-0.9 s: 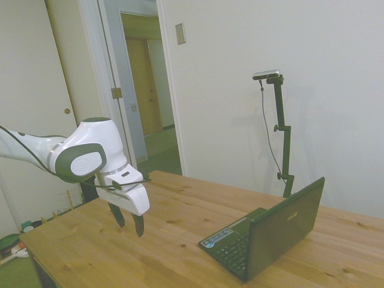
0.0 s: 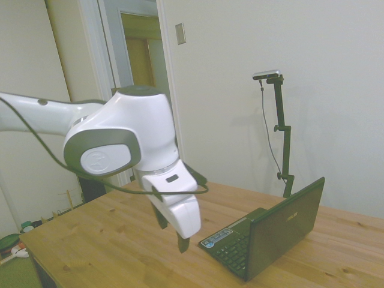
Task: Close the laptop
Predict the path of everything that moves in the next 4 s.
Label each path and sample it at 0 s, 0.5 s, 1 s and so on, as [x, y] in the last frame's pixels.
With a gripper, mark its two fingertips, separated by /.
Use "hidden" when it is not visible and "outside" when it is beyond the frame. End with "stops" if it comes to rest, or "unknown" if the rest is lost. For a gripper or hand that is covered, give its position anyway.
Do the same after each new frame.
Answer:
robot gripper: [164, 229]/[182, 253] [205, 238]/[226, 272] [248, 251]/[272, 287] [277, 232]/[306, 270] [292, 219]/[320, 252] [297, 222]/[321, 248] [291, 217]/[309, 236] [286, 213]/[297, 224] [282, 209]/[287, 214]

